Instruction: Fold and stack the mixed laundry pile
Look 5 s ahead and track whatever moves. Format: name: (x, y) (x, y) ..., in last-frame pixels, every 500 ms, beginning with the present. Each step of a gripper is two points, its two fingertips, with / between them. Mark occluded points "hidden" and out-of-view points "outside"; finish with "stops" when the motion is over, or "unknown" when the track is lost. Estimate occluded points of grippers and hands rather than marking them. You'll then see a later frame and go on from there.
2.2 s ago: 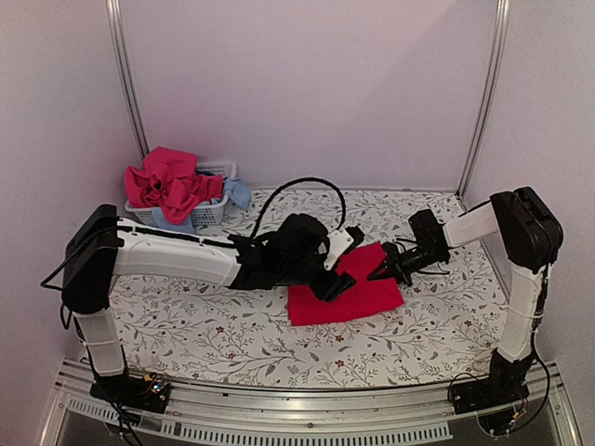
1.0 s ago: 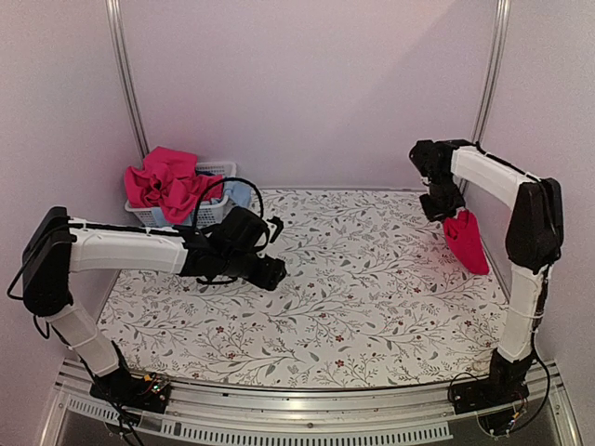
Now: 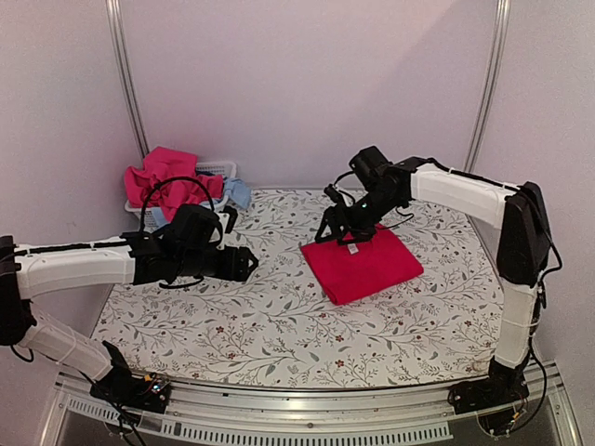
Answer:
folded red shirt: (361, 263) (360, 263) (359, 262) (359, 262) (358, 258) (353, 243) (350, 230) (350, 230) (344, 216) (341, 211) (339, 206)
robot's left gripper: (230, 259)/(256, 263) (232, 261)/(259, 264) (226, 255)/(253, 256) (223, 251)/(251, 251) (226, 246)/(254, 246) (223, 248)/(251, 248) (223, 247)/(252, 247) (219, 241)/(250, 240) (210, 236)/(243, 234) (190, 211)/(222, 202) (124, 174)/(150, 154)
robot's right gripper: (317, 242)/(338, 244) (377, 299)/(402, 294) (357, 297)/(383, 294) (344, 263)/(370, 260) (335, 283)/(360, 278) (321, 233)/(344, 233) (348, 245)/(374, 245) (339, 264)/(366, 266) (333, 236)/(358, 238) (326, 224)/(349, 227) (334, 204)/(362, 207)

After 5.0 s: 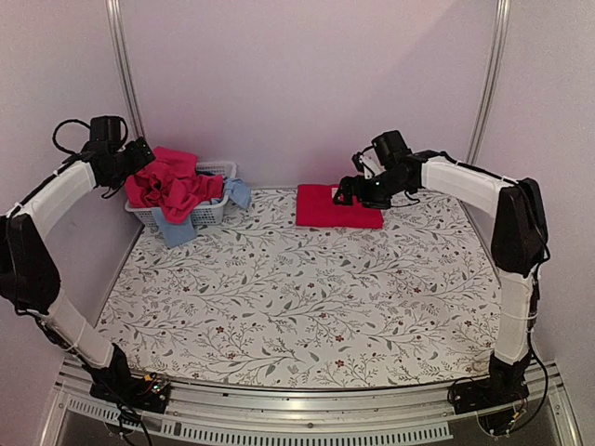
pink trousers: (171, 183) (172, 184) (181, 160) (216, 133) (293, 112) (285, 245) (273, 289) (276, 296) (277, 304) stops
robot's left gripper: (124, 174)/(150, 154) (134, 196)/(157, 181) (157, 161)/(157, 161) (189, 51)/(189, 51) (258, 4)/(258, 4) (229, 161)/(237, 161) (163, 232)/(189, 227) (233, 265)/(246, 269) (223, 242)/(246, 252) (245, 245)/(274, 252) (274, 263)/(276, 264)
robot's right gripper: (334, 204)/(362, 207) (358, 193)/(386, 199) (359, 198)/(387, 203) (356, 195)/(382, 201) (364, 188)/(387, 197) (370, 203)/(390, 213) (345, 229)/(359, 239) (320, 253)/(336, 261) (345, 257)/(364, 265) (322, 262)/(345, 263) (324, 274)/(327, 274)

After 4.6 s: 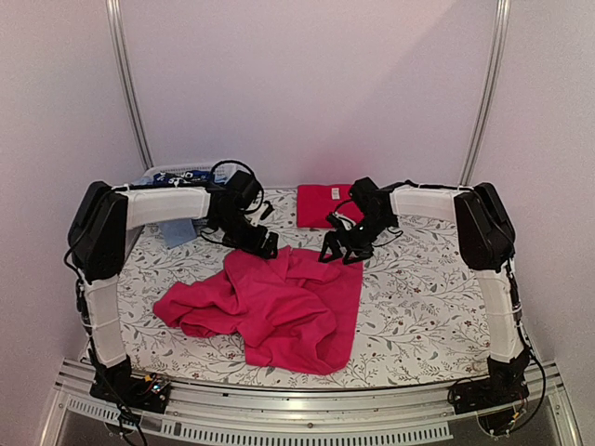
pink trousers: (276, 306) (276, 305) (317, 243) (305, 288) (294, 303) (291, 304) (285, 299) (269, 295) (278, 289) (290, 288) (300, 300)
robot's left gripper: (247, 248)/(276, 256) (275, 262)/(275, 262) (277, 180)/(277, 180) (182, 257)/(197, 254) (195, 246)/(225, 240) (224, 256)/(244, 260) (160, 203)/(160, 203) (95, 125)/(95, 125) (144, 76)/(144, 76) (353, 110)/(359, 109) (262, 170)/(292, 164)
robot's right gripper: (320, 264)/(343, 264) (326, 274)/(327, 274) (421, 240)/(421, 240) (450, 281)/(450, 281) (447, 274)/(447, 274) (457, 267)/(457, 267) (472, 266)/(472, 266) (478, 269)/(478, 269) (473, 262)/(473, 262) (470, 258)/(470, 258) (465, 256)/(468, 261)

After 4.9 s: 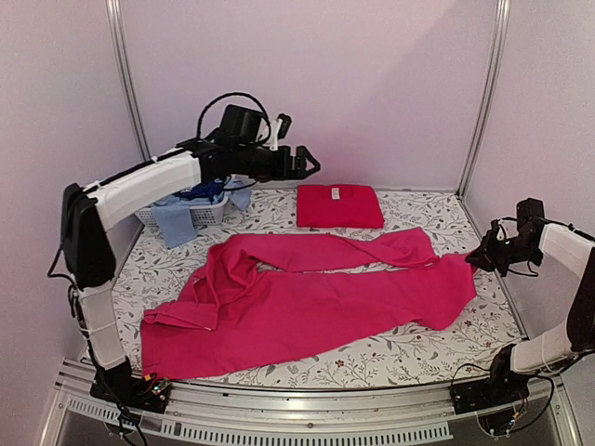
pink trousers: (299, 300) (305, 300) (305, 300) (301, 298) (304, 292) (310, 284) (318, 292) (319, 318) (311, 327) (307, 320) (307, 318)
robot's left gripper: (292, 171)/(321, 168) (198, 271)/(233, 258) (190, 299)/(230, 293) (169, 272)/(174, 271) (186, 230)/(186, 230) (179, 212)/(179, 212) (176, 246)/(176, 246) (188, 314)/(188, 314) (175, 297)/(175, 297) (143, 233)/(170, 216) (150, 269)/(176, 250)
robot's right gripper: (467, 259)/(467, 260) (458, 229)/(483, 245) (374, 226)/(399, 225) (373, 252)/(385, 250) (434, 250)/(434, 250) (432, 222)/(432, 223) (437, 264)/(438, 265) (428, 294)/(429, 294) (441, 292)/(442, 293) (431, 233)/(460, 242) (436, 276)/(463, 290)

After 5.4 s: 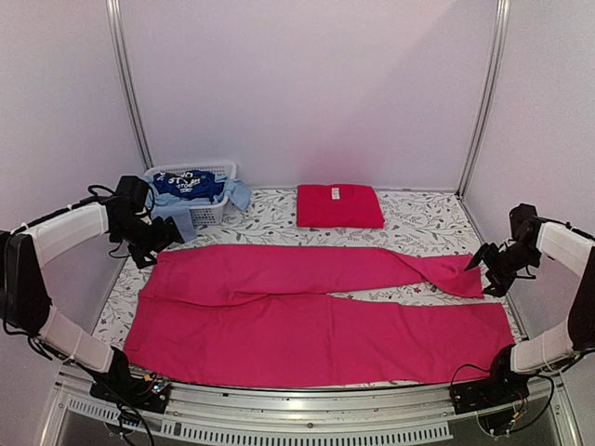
robot's left gripper: (158, 261)/(184, 241) (161, 251)/(186, 232) (162, 242)/(188, 223) (164, 237)/(190, 219) (165, 237)/(191, 219) (165, 234)/(191, 217) (164, 230)/(190, 212) (162, 230)/(189, 213) (161, 234)/(188, 216) (163, 238)/(190, 222) (230, 246)/(255, 245)
robot's right gripper: (465, 269)/(482, 291) (473, 281)/(482, 298) (471, 284)/(477, 298) (473, 299)/(478, 312) (479, 286)/(483, 298) (475, 287)/(481, 304) (477, 294)/(478, 295) (494, 256)/(495, 257) (509, 250)/(510, 252) (484, 208)/(494, 232) (459, 236)/(473, 252)

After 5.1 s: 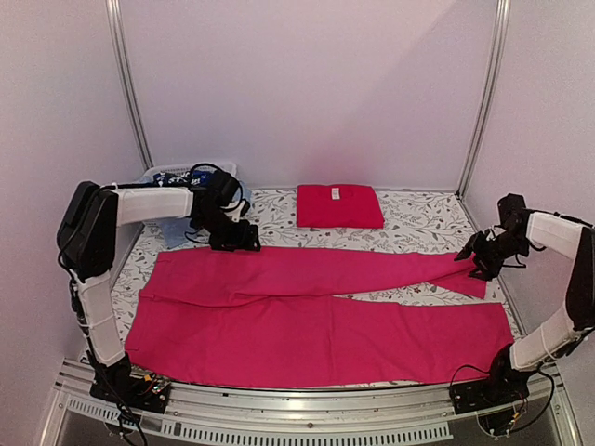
pink trousers: (308, 317) (310, 315) (313, 313) (314, 312) (316, 311) (318, 310) (318, 309) (318, 309) (316, 299) (314, 288) (314, 282)
robot's left gripper: (236, 249)/(260, 249) (245, 256)/(265, 256) (210, 254)/(229, 252) (206, 245)/(229, 245) (222, 252)/(247, 253) (234, 250)/(259, 253) (221, 239)/(249, 242) (201, 294)/(227, 291) (193, 299)/(216, 291) (189, 274)/(211, 264) (160, 298)/(182, 275)
robot's right gripper: (456, 258)/(468, 273) (448, 272)/(459, 286) (475, 280)/(482, 292) (471, 264)/(480, 276) (417, 253)/(427, 261) (437, 261)/(444, 269) (441, 245)/(450, 255) (439, 309)/(450, 320) (433, 301)/(439, 310) (436, 268)/(446, 278) (468, 299)/(479, 316)

